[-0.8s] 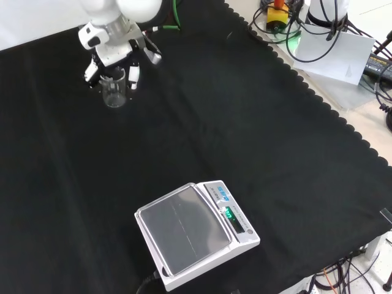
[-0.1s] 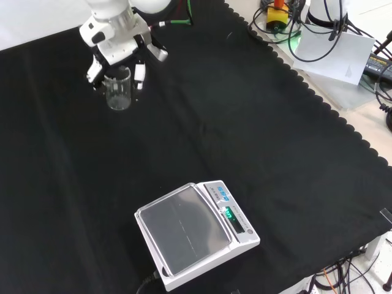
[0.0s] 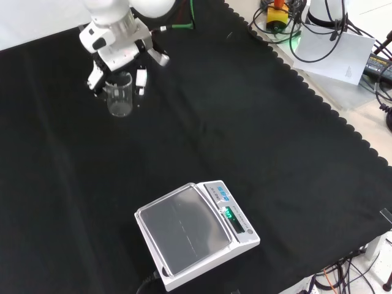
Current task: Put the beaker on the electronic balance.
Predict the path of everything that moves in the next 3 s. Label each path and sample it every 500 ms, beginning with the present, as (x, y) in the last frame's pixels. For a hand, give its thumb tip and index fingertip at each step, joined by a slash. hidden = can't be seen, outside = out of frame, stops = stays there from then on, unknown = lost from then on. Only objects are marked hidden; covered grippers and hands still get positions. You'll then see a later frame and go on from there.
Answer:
clear glass beaker: (119, 94) (146, 146) (193, 197) (200, 208) (198, 210) stops
white five-fingered robot hand: (138, 103)/(106, 98) (166, 152)/(131, 154) (212, 193)/(179, 208) (219, 203)/(187, 222) (221, 205)/(175, 232) (224, 205)/(162, 238) (222, 195)/(157, 225)

